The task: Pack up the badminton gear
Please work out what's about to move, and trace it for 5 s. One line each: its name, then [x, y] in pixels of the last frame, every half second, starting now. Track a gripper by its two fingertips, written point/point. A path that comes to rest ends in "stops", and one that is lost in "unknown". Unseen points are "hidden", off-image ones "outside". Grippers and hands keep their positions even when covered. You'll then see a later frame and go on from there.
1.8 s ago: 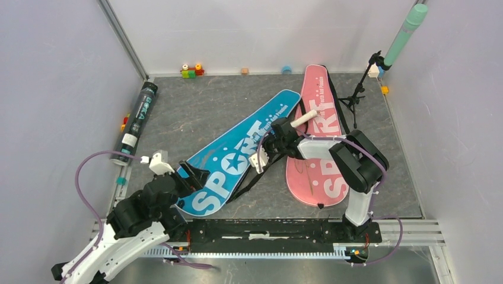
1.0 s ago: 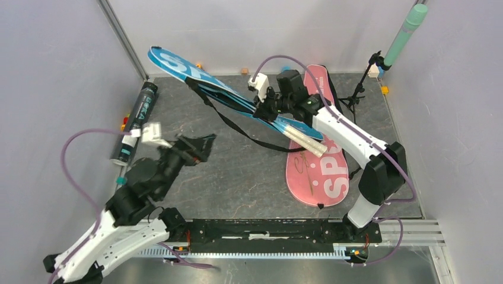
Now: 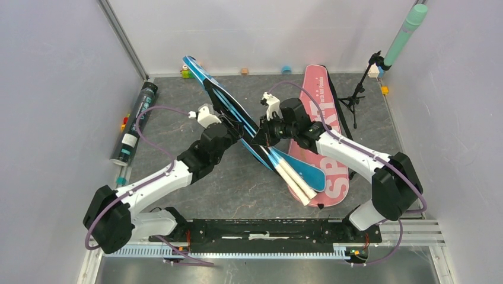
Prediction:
blue racket bag: [245, 130] [248, 133] [248, 128] [250, 131] [256, 138] [256, 146] [256, 143] [256, 143] [255, 143] [250, 137] [245, 127]
blue badminton racket with white grip: [257, 137] [256, 135] [258, 125] [258, 131] [268, 128] [269, 133] [269, 140] [269, 144] [268, 146] [263, 143] [255, 141]
blue badminton racket with white grip: [254, 140] [253, 139] [255, 128] [255, 134] [265, 132] [266, 137] [265, 144] [265, 147] [264, 149] [260, 146] [252, 144]
robot's left gripper: [234, 127]/[241, 123] [238, 123]/[238, 123] [233, 120]/[236, 119] [241, 143]/[250, 140] [247, 141]/[247, 141] [247, 147]/[247, 147] [255, 143]/[255, 143] [254, 144]/[254, 144] [253, 147]/[253, 147] [249, 144]/[249, 144] [246, 135]/[246, 135]
robot's right gripper: [253, 141]/[253, 141] [252, 142]/[253, 142] [258, 125]/[258, 125] [258, 136]/[258, 136] [267, 127]/[268, 126] [266, 135]/[269, 134] [260, 134]/[273, 121] [283, 166]/[296, 153] [295, 187]/[300, 182] [291, 179]/[295, 177] [270, 180]/[274, 179]

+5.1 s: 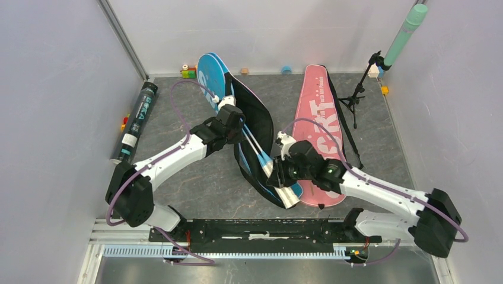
blue racket bag: [244, 126] [242, 117] [240, 115] [242, 127] [249, 140] [254, 142] [270, 145] [289, 154] [289, 156] [293, 156] [300, 152]
blue badminton racket with white grip: [254, 141] [252, 130] [250, 123] [251, 134] [255, 145] [260, 148] [274, 146] [290, 149] [290, 151] [295, 151] [302, 147]
blue badminton racket with white grip: [251, 144] [249, 132] [248, 126] [250, 137] [254, 148] [258, 151] [272, 150] [289, 152] [289, 153] [293, 153] [300, 150]
robot's left gripper: [244, 136]/[244, 136] [242, 134]/[242, 134] [248, 135]/[248, 135] [249, 150]/[249, 150] [245, 160]/[245, 160] [243, 162]/[243, 162] [262, 151]/[274, 156] [237, 88]/[254, 109] [215, 117]/[211, 141] [222, 134]/[221, 143] [222, 131]/[222, 131]
robot's right gripper: [268, 181]/[271, 179] [280, 169]/[285, 166] [291, 158]/[296, 154] [267, 148]/[281, 135] [270, 132]/[285, 115] [264, 129]/[264, 129] [282, 129]/[282, 129] [298, 139]/[298, 139] [301, 140]/[301, 140] [301, 142]/[301, 142] [298, 138]/[309, 120]

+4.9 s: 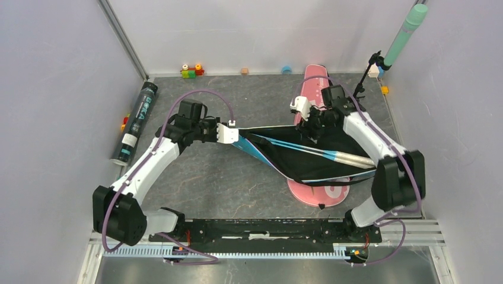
robot's left gripper: [223, 129]/[223, 129] [221, 134]/[221, 134] [220, 137]/[220, 137] [219, 137]/[219, 137] [220, 138]/[220, 138] [219, 138]/[219, 138] [219, 138]/[219, 138] [216, 141]/[216, 141] stops
robot's right gripper: [301, 139]/[307, 125] [279, 151]/[294, 137] [274, 150]/[290, 143] [249, 149]/[255, 140] [240, 152]/[242, 147] [234, 144]/[236, 143] [236, 141]/[236, 141] [254, 141]/[254, 141] [240, 148]/[247, 141] [238, 152]/[244, 146] [234, 146]/[238, 143]

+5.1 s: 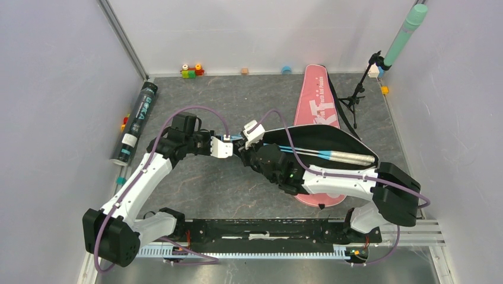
robot's right gripper: [235, 143]/[236, 142] [243, 146]/[244, 146] [234, 149]/[240, 143] [232, 152]/[240, 145] [229, 153]/[235, 148] [233, 145]/[233, 145] [243, 148]/[243, 148] [238, 148]/[238, 148] [232, 156]/[236, 150] [232, 148]/[234, 145] [237, 145]/[237, 145]

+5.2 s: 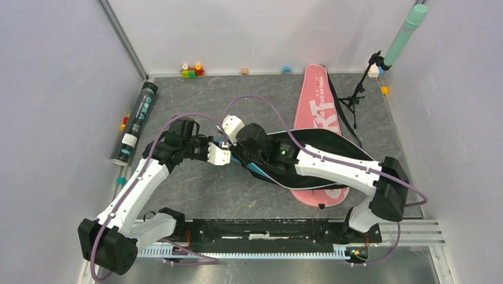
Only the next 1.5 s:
blue racket bag: [294, 158] [293, 153] [289, 148] [289, 142]
robot's right gripper: [240, 148]/[240, 148] [279, 152]/[279, 152] [367, 151]/[367, 151] [378, 153]/[380, 153]

